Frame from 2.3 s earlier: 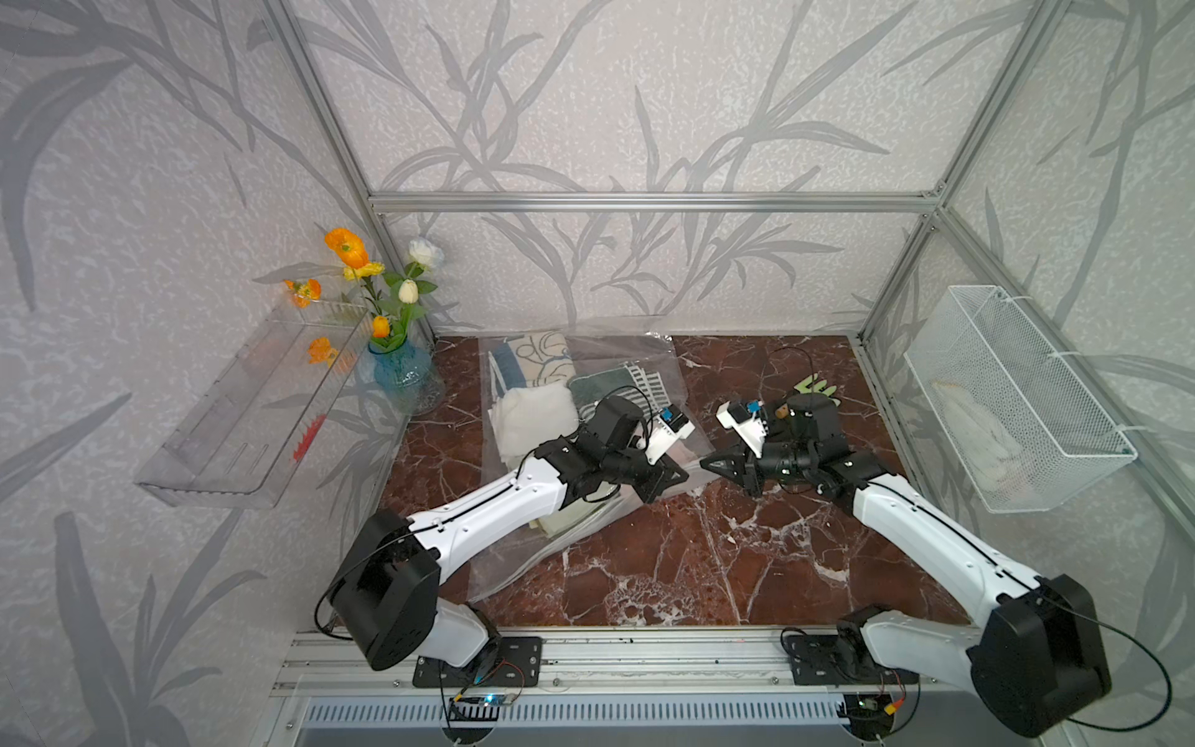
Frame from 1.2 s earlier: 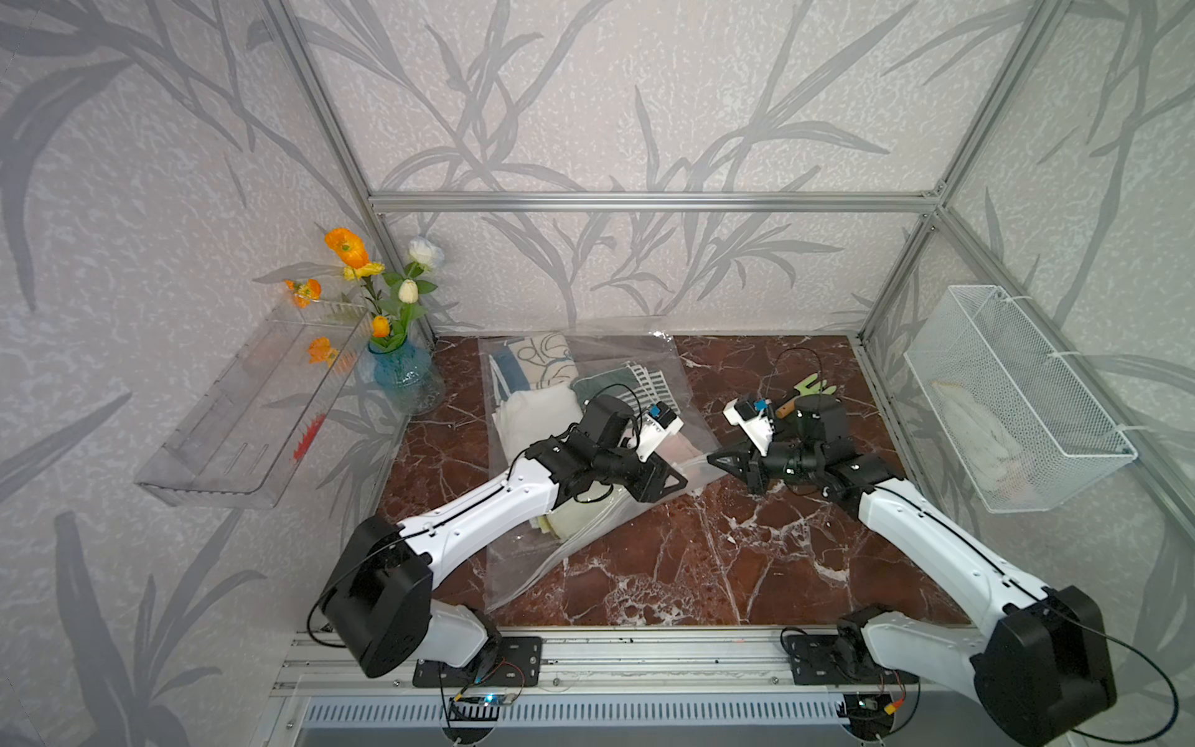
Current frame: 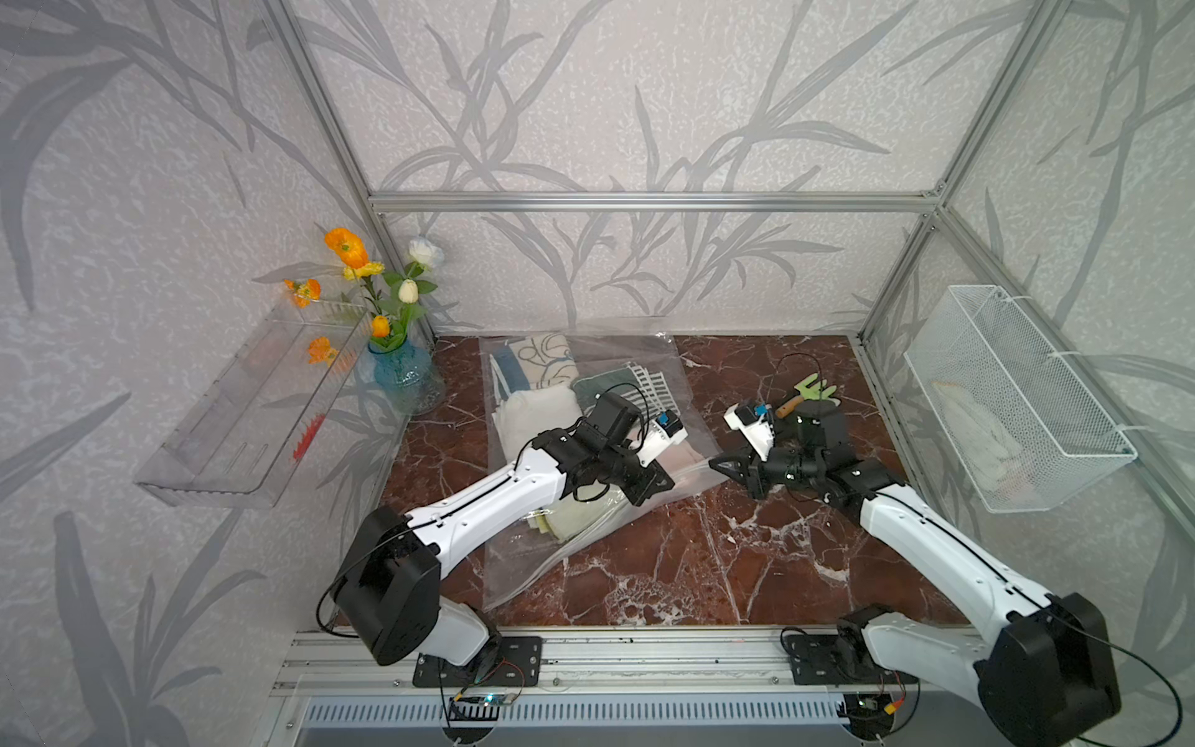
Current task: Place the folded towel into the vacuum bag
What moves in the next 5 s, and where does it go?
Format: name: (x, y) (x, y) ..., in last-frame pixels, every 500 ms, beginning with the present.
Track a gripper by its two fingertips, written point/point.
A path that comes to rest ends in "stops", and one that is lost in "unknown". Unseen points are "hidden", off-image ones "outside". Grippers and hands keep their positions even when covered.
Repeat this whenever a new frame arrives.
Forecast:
clear vacuum bag with folded towels: (581, 444) (585, 444) (599, 440) (602, 440) (600, 439) (602, 438) (607, 434) (618, 426) (629, 418) (643, 442) (649, 461)
robot's left gripper: (666, 484)/(668, 486) (660, 487)/(661, 489) (653, 490)/(655, 493) (634, 506)/(636, 508) (635, 498)/(637, 501) (630, 498)/(632, 501) (623, 498)/(625, 501) (606, 502)/(608, 504) (599, 506)/(601, 508) (606, 473)/(622, 491) (622, 477)/(637, 485)
robot's right gripper: (712, 462)/(712, 461) (719, 457)/(720, 457) (746, 447)/(746, 447) (729, 453)/(742, 441) (682, 481)/(685, 457) (678, 484)/(678, 482) (706, 461)/(706, 461) (726, 429)/(727, 429) (743, 421)/(744, 421) (736, 392)/(754, 390) (707, 471)/(719, 468)

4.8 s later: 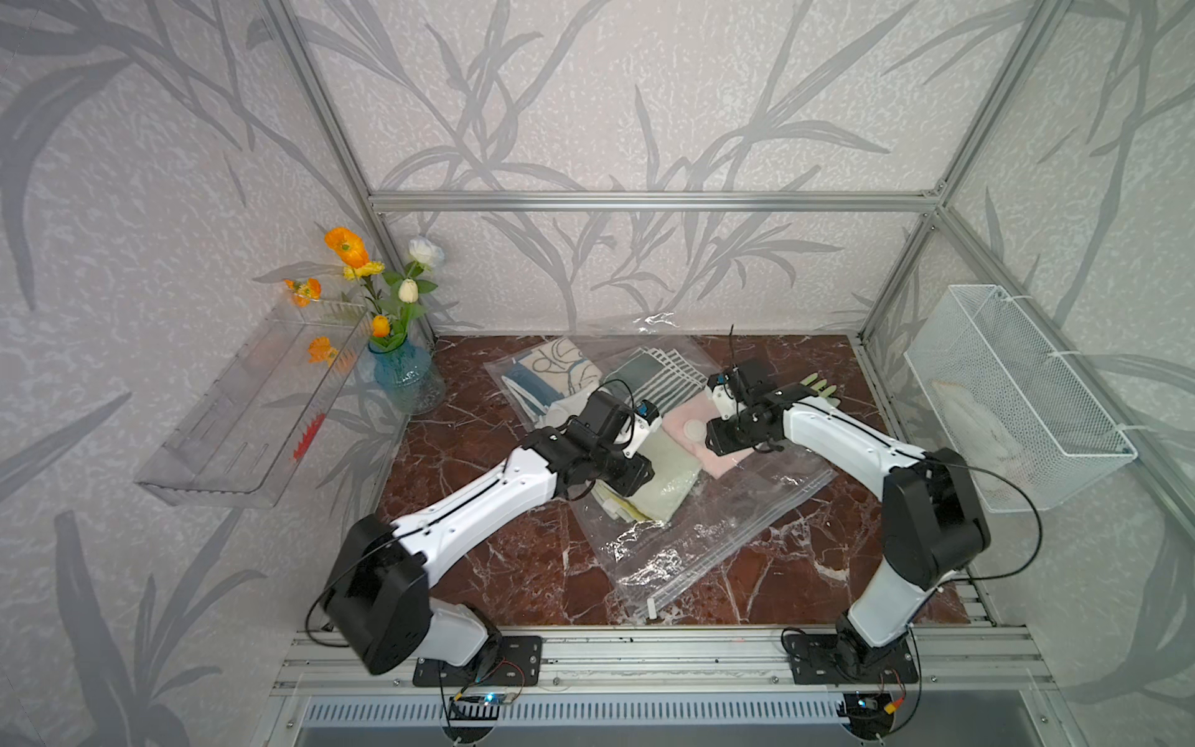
clear vacuum bag with folded towels: (654, 459) (642, 464) (630, 467) stops
robot's left gripper: (635, 464)/(651, 476) (592, 466)/(608, 471) (576, 457)/(594, 459) (588, 480)/(606, 480) (558, 456)/(588, 456) (475, 446)/(525, 436) (444, 440)/(493, 425) (468, 436)/(515, 429) stops
robot's right gripper: (708, 445)/(725, 441) (682, 496)/(692, 493) (681, 474)/(695, 472) (683, 485)/(694, 483) (692, 455)/(715, 451) (789, 442)/(836, 446) (772, 430)/(816, 428) stops

